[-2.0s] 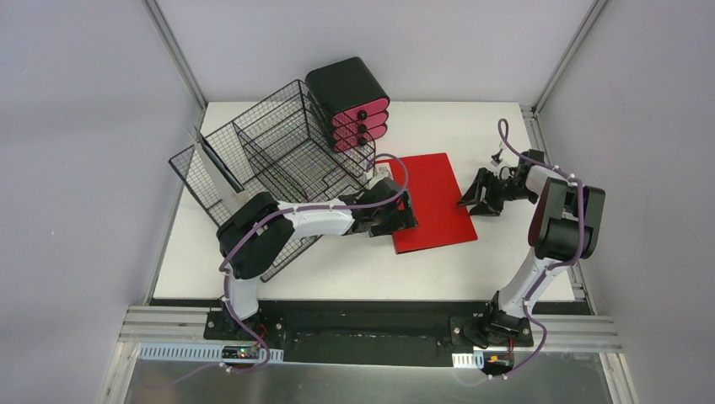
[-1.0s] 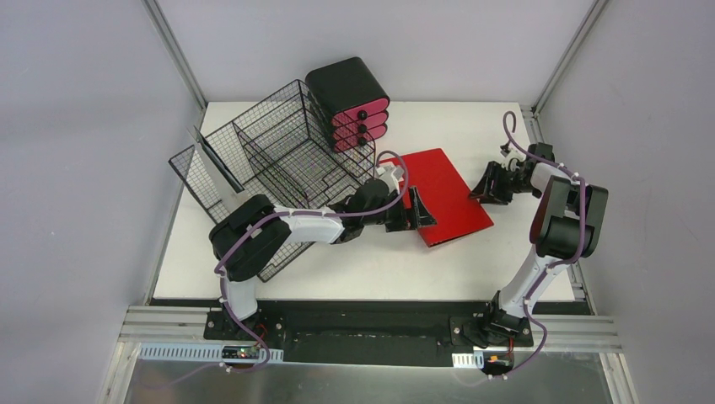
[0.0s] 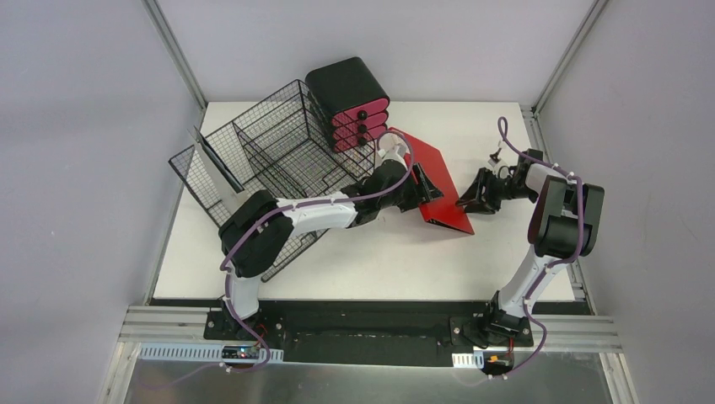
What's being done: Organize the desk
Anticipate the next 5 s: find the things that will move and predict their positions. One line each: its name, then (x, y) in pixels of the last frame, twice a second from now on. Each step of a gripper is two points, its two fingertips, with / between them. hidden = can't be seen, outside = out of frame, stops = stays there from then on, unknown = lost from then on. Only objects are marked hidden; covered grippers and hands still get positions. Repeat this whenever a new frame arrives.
red binder: (431, 182) (439, 176) (432, 163) (393, 146) (325, 132) (294, 101) (385, 66) (495, 73) (499, 92) (490, 95) (461, 143)
robot's left gripper: (428, 200)/(442, 194) (427, 200)/(432, 200) (413, 189)/(418, 191) (364, 181)/(369, 186) (291, 177)/(297, 181) (270, 156)/(277, 159) (375, 101)/(383, 105) (468, 103)/(475, 107) (469, 124)/(475, 128) (463, 140)/(486, 160) (450, 186)/(460, 229)
robot's right gripper: (456, 204)/(463, 209) (454, 200)/(466, 210) (470, 188)/(483, 189) (486, 185)/(493, 179) (485, 185)/(491, 178) (455, 171)/(473, 160) (442, 85)/(460, 65) (474, 74)/(507, 71) (495, 88)/(506, 90) (495, 99)/(500, 101) (471, 137)/(474, 136)

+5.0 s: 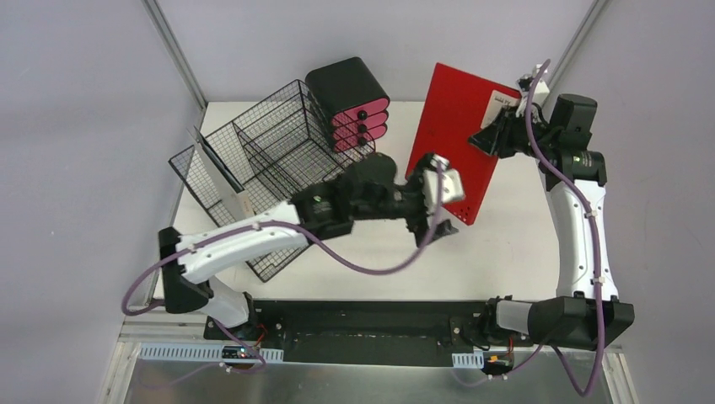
red binder: (461, 143) (415, 196) (408, 229) (419, 222) (430, 215) (430, 200) (425, 190) (415, 168) (380, 144) (339, 141) (307, 144)
black and pink drawer unit: (347, 103) (347, 103) (347, 103) (348, 103) (349, 103) (359, 103) stops
light grey binder: (228, 187) (228, 187) (228, 187) (231, 187) (234, 187) (248, 197) stops
robot's left gripper: (449, 186)/(459, 228) (377, 102)/(396, 143) (319, 153)/(332, 162) (285, 200)/(286, 200) (317, 208)/(317, 208) (348, 193)/(349, 194) (338, 175)/(355, 180) (295, 157)/(321, 170) (280, 156)/(308, 171) (279, 155)/(307, 170) (270, 169)/(299, 187)
robot's right gripper: (470, 137)/(474, 137) (432, 191)/(433, 188) (429, 226)/(429, 222) (437, 220)/(438, 216) (444, 212)/(446, 208) (447, 198)/(448, 194) (443, 188)/(444, 184) (433, 167)/(434, 164) (396, 142)/(397, 139) (347, 132)/(349, 130) (324, 140)/(326, 138)

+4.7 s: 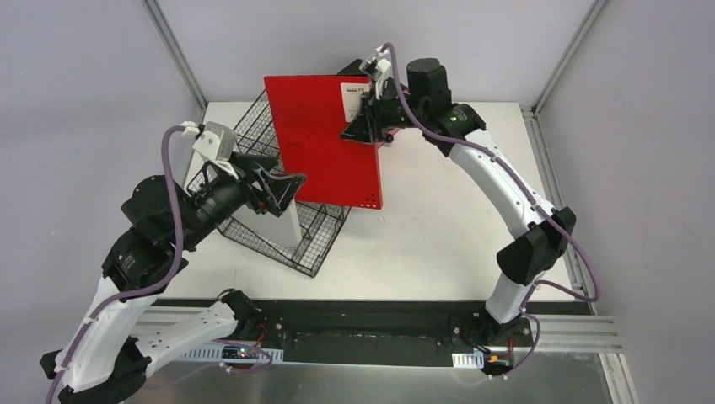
red binder: (325, 141) (298, 146) (273, 140) (269, 151) (266, 152) (268, 151) (267, 152) (266, 166) (268, 179) stops
robot's left gripper: (278, 157)/(306, 173) (266, 171)/(295, 190) (261, 174)/(292, 193) (259, 175)/(290, 194) (253, 175)/(285, 192) (254, 174)/(286, 192) (255, 174)/(287, 192) (254, 174)/(286, 191) (253, 172)/(285, 189) (251, 172)/(284, 189) (258, 162)/(294, 181)
robot's right gripper: (341, 135)/(343, 132) (313, 142)/(315, 138) (289, 138)/(292, 134) (286, 155)/(289, 151) (281, 156)/(283, 152) (283, 157)/(286, 153) (280, 157)/(283, 154) (278, 166)/(284, 158) (278, 186)/(289, 169) (299, 189)/(304, 167) (364, 178)/(369, 147)

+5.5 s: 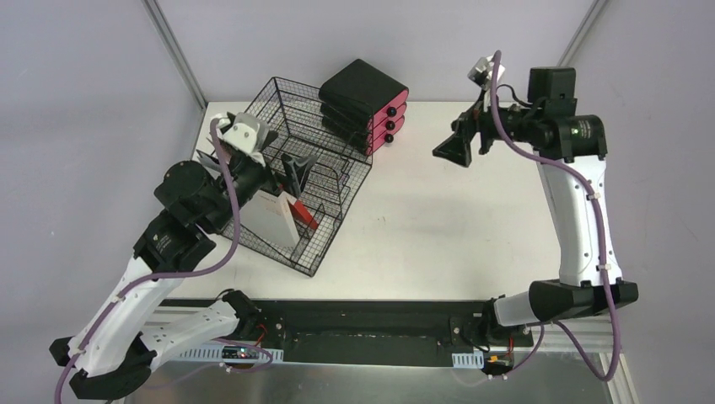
robot's left gripper: (278, 131)/(317, 154) (280, 75)/(324, 100) (306, 60)/(348, 86) (306, 96)/(342, 117) (271, 109)/(304, 116) stops
robot's right gripper: (434, 151)/(451, 127) (478, 122)/(507, 115) (480, 103)/(507, 98) (485, 110)/(510, 111) (496, 113)/(520, 117) (506, 107)/(530, 113) stops

